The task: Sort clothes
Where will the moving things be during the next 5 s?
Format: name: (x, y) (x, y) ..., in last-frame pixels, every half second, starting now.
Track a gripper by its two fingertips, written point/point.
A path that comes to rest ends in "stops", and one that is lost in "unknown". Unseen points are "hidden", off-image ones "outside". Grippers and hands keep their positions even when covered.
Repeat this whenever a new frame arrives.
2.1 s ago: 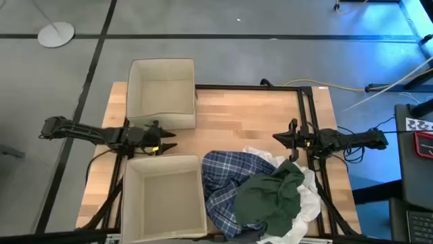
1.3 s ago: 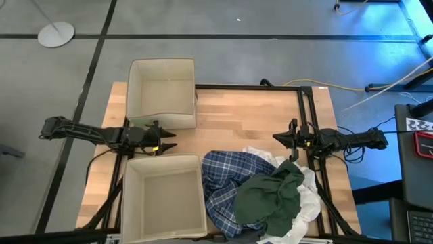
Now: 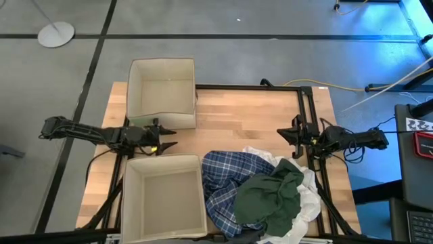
dark green garment: (270, 199) (270, 199) (270, 199) (270, 199) (270, 199) (270, 199) (269, 198) (265, 190) (256, 168) (246, 146) (239, 143)
robot's left gripper: (177, 133)/(178, 142) (177, 133)/(178, 141) (177, 133)/(178, 141) (177, 133)/(178, 141) (177, 133)/(178, 141) (177, 133)/(178, 141) (177, 133)/(178, 141) (177, 131)/(178, 139) (171, 115)/(172, 125) (169, 107)/(171, 118) (189, 102)/(191, 116)
robot's right gripper: (277, 131)/(277, 131) (276, 126)/(276, 126) (266, 131)/(266, 120) (263, 172)/(258, 153) (262, 193)/(260, 176) (267, 189)/(270, 173) (266, 185)/(268, 175) (266, 169)/(266, 168) (255, 130)/(256, 129) (238, 99)/(238, 99) (229, 100)/(230, 99)

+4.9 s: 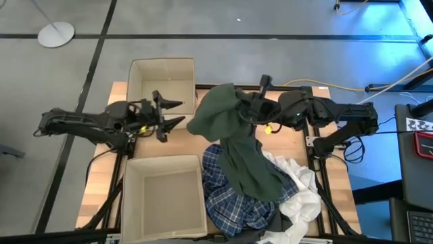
dark green garment: (239, 142) (235, 149) (236, 152) (237, 155) (238, 158) (238, 155) (234, 144) (203, 66) (176, 49) (173, 65) (170, 82)
robot's left gripper: (184, 103)/(186, 116) (206, 111)/(206, 126) (204, 108)/(204, 123) (217, 120)/(216, 134) (220, 122)/(218, 136) (219, 126)/(219, 129) (217, 100)/(217, 103) (193, 40)/(195, 43) (161, 19)/(163, 21) (145, 36)/(148, 38) (156, 59)/(158, 61)
robot's right gripper: (231, 98)/(232, 97) (226, 108)/(226, 107) (227, 110)/(227, 109) (215, 120)/(215, 119) (206, 127)/(206, 125) (206, 127)/(206, 126) (235, 118)/(237, 106) (250, 128)/(254, 117) (255, 139)/(259, 130) stops

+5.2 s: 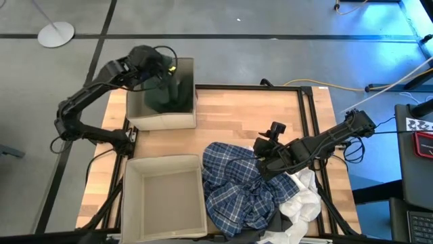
dark green garment: (168, 88) (168, 95) (168, 98) stops
robot's left gripper: (157, 63)/(159, 65) (157, 79)/(163, 86) (154, 84)/(159, 92) (177, 104)/(179, 113) (186, 127)/(186, 137) stops
robot's right gripper: (256, 143)/(259, 134) (256, 143)/(259, 134) (256, 143)/(259, 134) (253, 148)/(256, 138) (243, 174)/(242, 164) (240, 168)/(240, 158) (238, 176)/(238, 167) (238, 181)/(237, 172) (238, 186)/(236, 177) (235, 176)/(235, 175) (236, 166)/(236, 166)

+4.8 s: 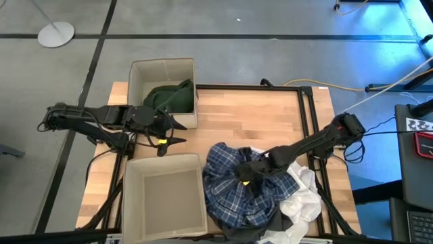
blue plaid shirt: (244, 186) (241, 180) (238, 178) (235, 180) (235, 180) (234, 180) (232, 169) (223, 135) (198, 86) (171, 60) (167, 73)
robot's left gripper: (187, 130)/(186, 140) (193, 129)/(193, 140) (212, 128)/(213, 139) (221, 135)/(220, 145) (227, 139)/(226, 150) (228, 144)/(228, 147) (223, 133)/(223, 134) (210, 91)/(210, 92) (169, 30)/(169, 30) outside (141, 23)/(141, 23)
robot's right gripper: (237, 172)/(237, 172) (239, 147)/(239, 147) (237, 135)/(237, 135) (227, 140)/(227, 140) (220, 138)/(220, 137) (216, 138)/(216, 138) (239, 132)/(242, 119) (260, 133)/(265, 121) (255, 138)/(260, 127) (253, 140)/(258, 129) (253, 140)/(258, 130)

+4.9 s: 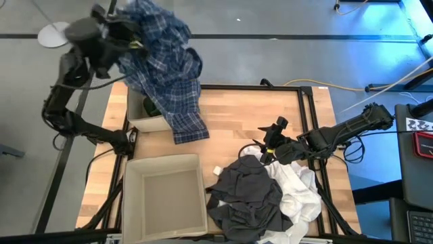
blue plaid shirt: (166, 68) (170, 89) (172, 94) stops
robot's left gripper: (137, 14)/(137, 14) (159, 53)/(159, 53) (161, 77)/(162, 79) (155, 83)/(161, 89) (182, 96)/(184, 105) (190, 109)/(190, 118) (188, 109)/(189, 114) (193, 112)/(193, 113) (192, 107)/(192, 109) (199, 111)/(197, 119) (204, 108)/(201, 116)

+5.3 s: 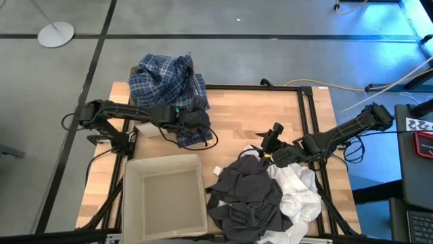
blue plaid shirt: (173, 97) (173, 96) (173, 98) (173, 98) (173, 98) (171, 98) (169, 98) (167, 98) (167, 97) (167, 92) (166, 89)
robot's left gripper: (204, 111)/(202, 116) (204, 116)/(203, 116) (190, 91)/(190, 91) (185, 98)/(186, 101) (209, 112)/(206, 121) (204, 119)/(200, 127) (202, 122)/(198, 128) (198, 125)/(198, 125) (201, 129)/(201, 129) (191, 104)/(191, 104) (155, 65)/(155, 65)

